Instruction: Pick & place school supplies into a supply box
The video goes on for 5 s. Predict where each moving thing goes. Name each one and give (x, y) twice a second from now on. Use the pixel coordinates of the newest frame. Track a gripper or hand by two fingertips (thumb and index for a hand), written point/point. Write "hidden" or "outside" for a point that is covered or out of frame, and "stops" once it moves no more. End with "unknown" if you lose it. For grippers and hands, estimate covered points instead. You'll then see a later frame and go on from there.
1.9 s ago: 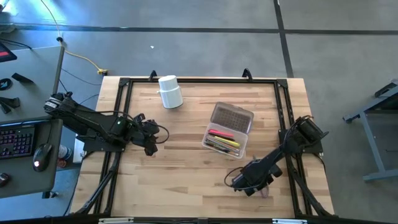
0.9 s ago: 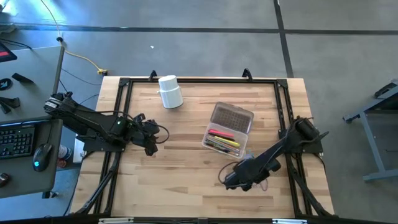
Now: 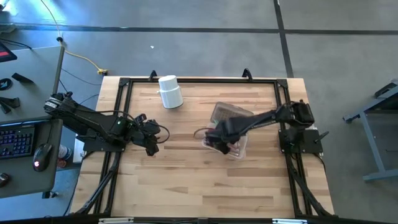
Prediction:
robot's left gripper: (157, 130)/(160, 138) (157, 130)/(160, 138) (157, 130)/(161, 138) (157, 130)/(161, 139) (160, 126)/(164, 134) (170, 131)/(174, 139) (179, 138)/(183, 146) (196, 150)/(196, 151) (200, 152)/(200, 153) (202, 156)/(202, 156) (203, 154)/(203, 154)
robot's right gripper: (234, 136)/(234, 136) (236, 136)/(236, 136) (237, 140)/(237, 140) (233, 138)/(233, 136) (227, 130)/(227, 128) (232, 123)/(232, 123) (241, 110)/(241, 110) (245, 105)/(245, 105) (249, 105)/(249, 105) (248, 105)/(248, 105) (248, 109)/(248, 109)

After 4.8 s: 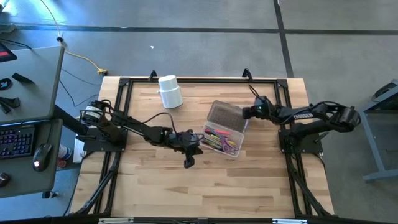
pink-handled scissors: (224, 140) (223, 140) (217, 139) (213, 138) hidden hidden hidden hidden hidden hidden hidden
translucent plastic supply box with hinged lid: (225, 129) (224, 129) (220, 127) (217, 127) (215, 132) (213, 136) stops
robot's left gripper: (203, 153)/(203, 154) (203, 153)/(203, 154) (202, 148)/(202, 149) (202, 148)/(202, 148) (202, 150)/(202, 150) (199, 159)/(199, 160) (196, 148)/(196, 148) (200, 138)/(200, 139) (201, 139)/(201, 141) (186, 128)/(186, 129) (149, 113)/(149, 116)
robot's right gripper: (249, 109)/(249, 109) (246, 112)/(246, 112) (241, 109)/(241, 109) (234, 117)/(234, 117) (229, 129)/(229, 129) (230, 129)/(230, 129) (229, 134)/(229, 134) (225, 137)/(225, 137) (222, 140)/(222, 140) (225, 139)/(225, 139) (250, 133)/(250, 133)

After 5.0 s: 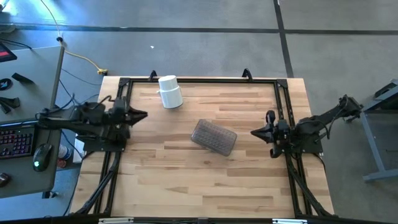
human hand: outside outside outside outside outside outside outside outside (19, 208)/(15, 189) (43, 172)/(32, 160) (45, 172)/(37, 161)
robot's left gripper: (149, 113)/(149, 116) (152, 126)/(152, 128) (157, 127)/(157, 128) stops

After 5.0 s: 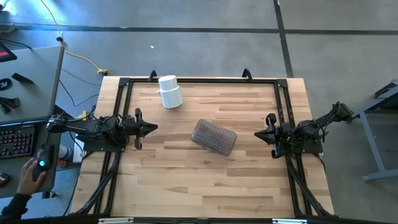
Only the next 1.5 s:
human hand: (45, 172)/(37, 161) (49, 169)/(45, 159) stops

